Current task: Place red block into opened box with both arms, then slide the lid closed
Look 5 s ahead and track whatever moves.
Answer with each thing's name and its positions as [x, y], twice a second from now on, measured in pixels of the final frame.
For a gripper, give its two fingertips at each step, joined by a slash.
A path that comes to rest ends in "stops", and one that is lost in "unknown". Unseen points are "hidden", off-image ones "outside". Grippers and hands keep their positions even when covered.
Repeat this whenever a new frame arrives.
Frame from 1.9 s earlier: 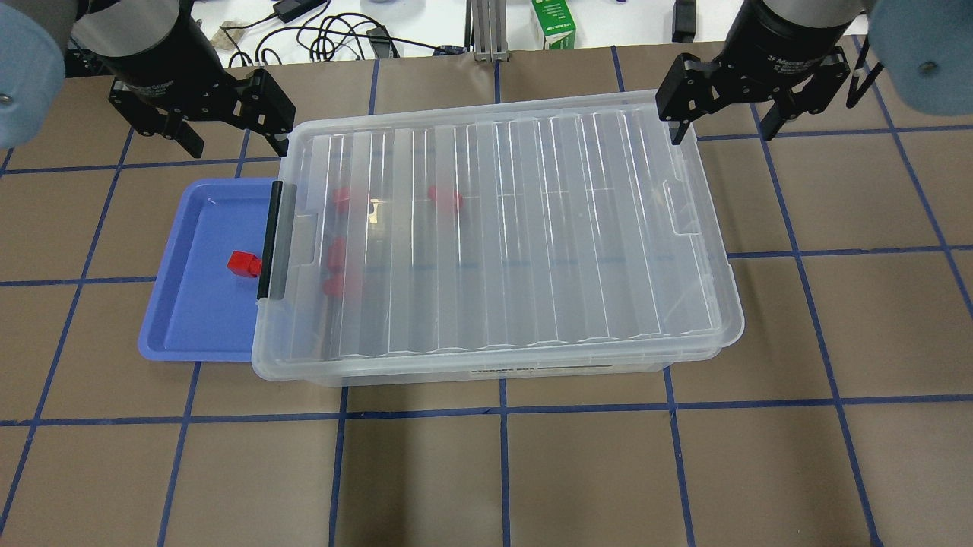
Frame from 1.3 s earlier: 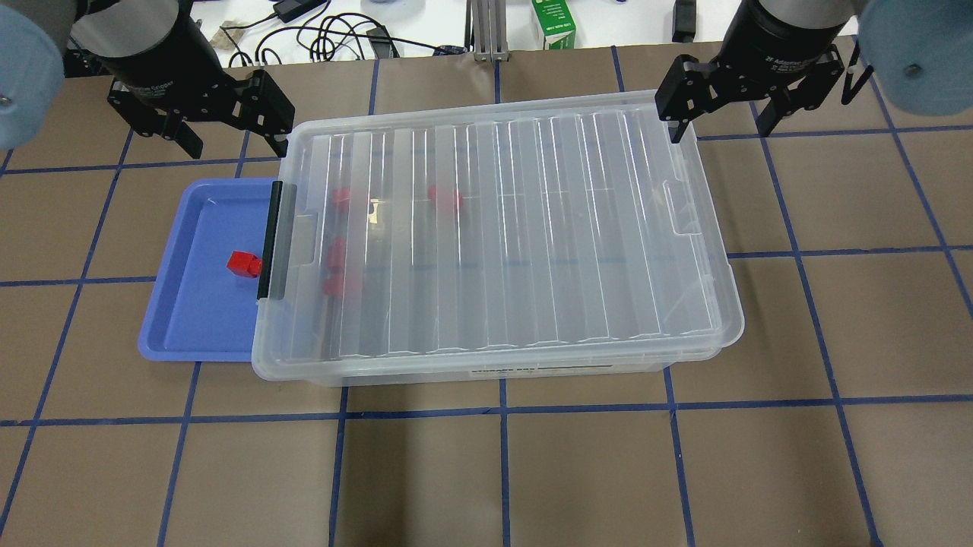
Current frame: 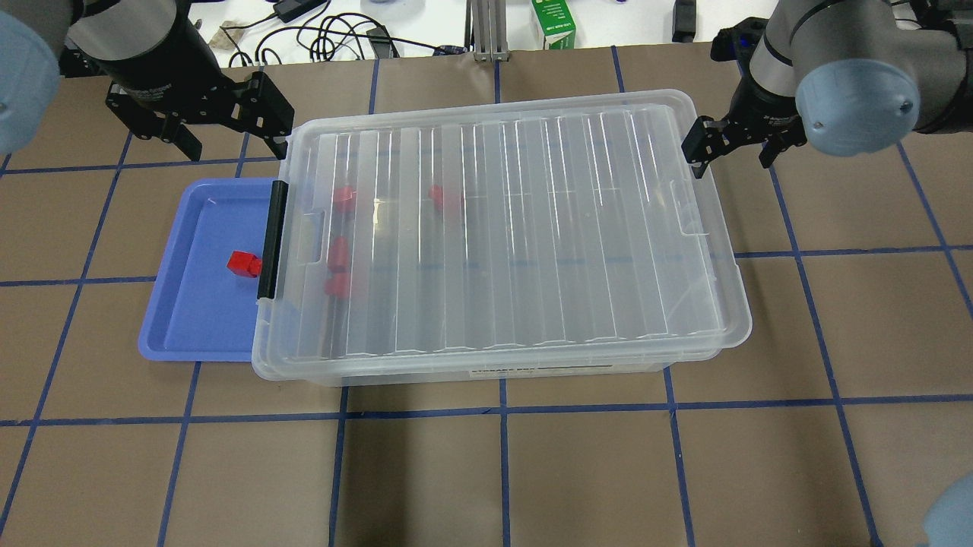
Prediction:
clear plastic lid: [505, 231] [511, 231] [524, 231] [576, 228] [609, 227] [641, 227] [651, 226] stops
robot's left gripper: [201, 153]/[280, 151] [202, 158]/[281, 156] [202, 158]/[281, 156] [202, 159]/[281, 157] [202, 159]/[281, 157] [202, 159]/[281, 158] [187, 158]/[266, 156] [112, 181]/[178, 165] [144, 224]/[190, 205] [190, 239]/[225, 218] [232, 253]/[259, 230]
robot's right gripper: [699, 172]/[761, 163] [704, 176]/[765, 166] [723, 176]/[784, 164] [765, 172]/[826, 159] [803, 170]/[867, 161] [837, 169]/[903, 162] [843, 168]/[910, 161] [844, 169]/[910, 162] [847, 170]/[914, 163] [849, 170]/[916, 162] [853, 163]/[921, 156]

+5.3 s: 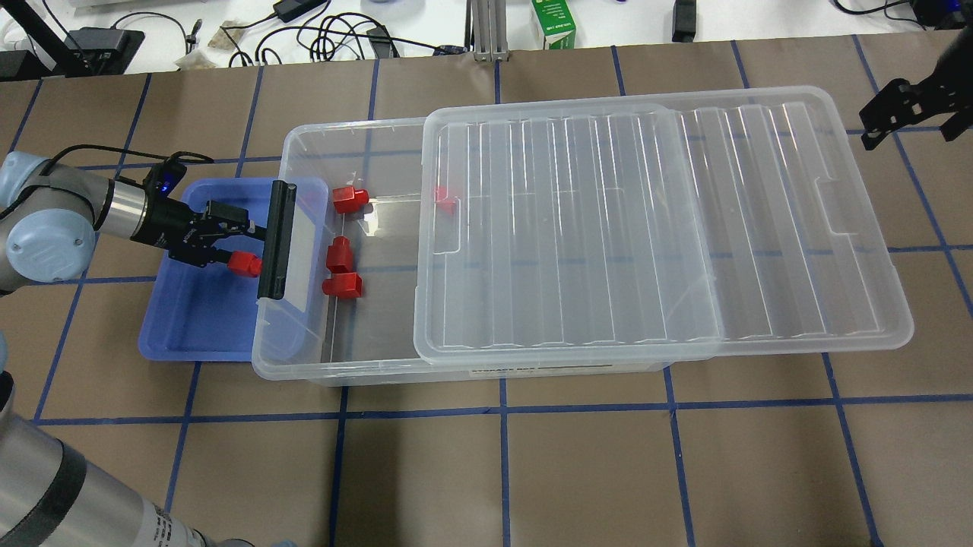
red block: [245, 264] [249, 264] [254, 264] [251, 266] [223, 253] [220, 215] [239, 157] [313, 178] [383, 222] stops
robot's left gripper: [237, 257]/[263, 234] [242, 256]/[263, 238] [254, 250]/[259, 246] [254, 246]/[254, 245] [236, 238]/[236, 238] [178, 189]/[179, 188] [239, 130]/[240, 130] [322, 143]/[324, 143] [325, 153]/[356, 148] [268, 124]/[332, 115] [187, 130]/[266, 125]
robot's right gripper: [869, 144]/[942, 136] [910, 118]/outside [789, 110]/[876, 108] [672, 119]/[754, 119] [666, 118]/[748, 118] [667, 117]/[749, 116] [668, 116]/[750, 115] [689, 113]/[772, 111] [789, 104]/[875, 95] [971, 133]/outside outside

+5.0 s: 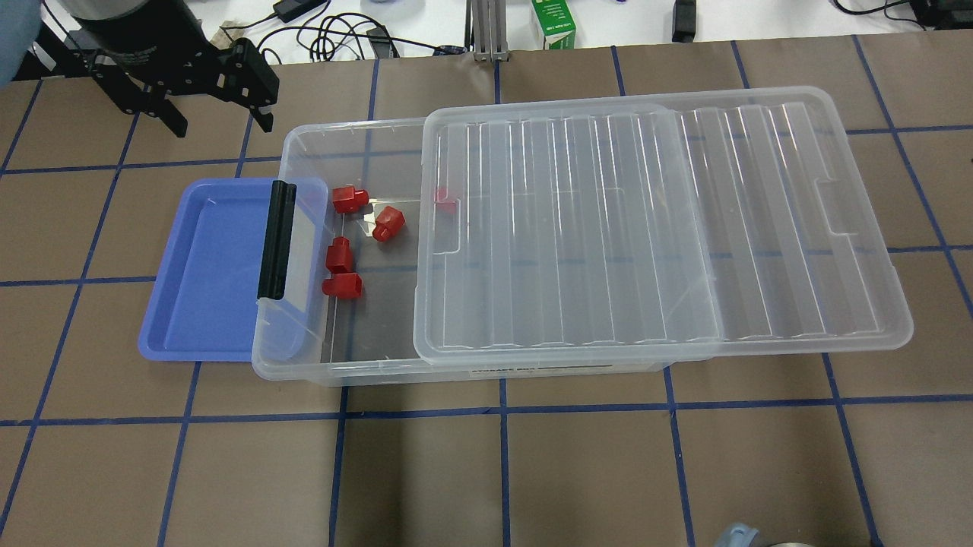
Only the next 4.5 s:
clear plastic lid: [657, 226] [657, 226] [646, 227] [633, 228] [579, 230] [527, 232] [505, 232] stops
robot's left gripper: [186, 131]/[266, 126] [189, 153]/[269, 147] [187, 155]/[266, 149] [187, 157]/[266, 152] [187, 159]/[266, 154] [186, 158]/[266, 152] [184, 155]/[264, 150] [183, 154]/[263, 148] stops
robot's right gripper: outside [917, 212]/outside [887, 210]/[950, 201] [845, 202]/[907, 195] [794, 195]/[857, 191] [734, 194]/[797, 193] [716, 193]/[778, 191] [744, 153]/[812, 148] [784, 108]/[868, 103] [679, 120]/[763, 116]

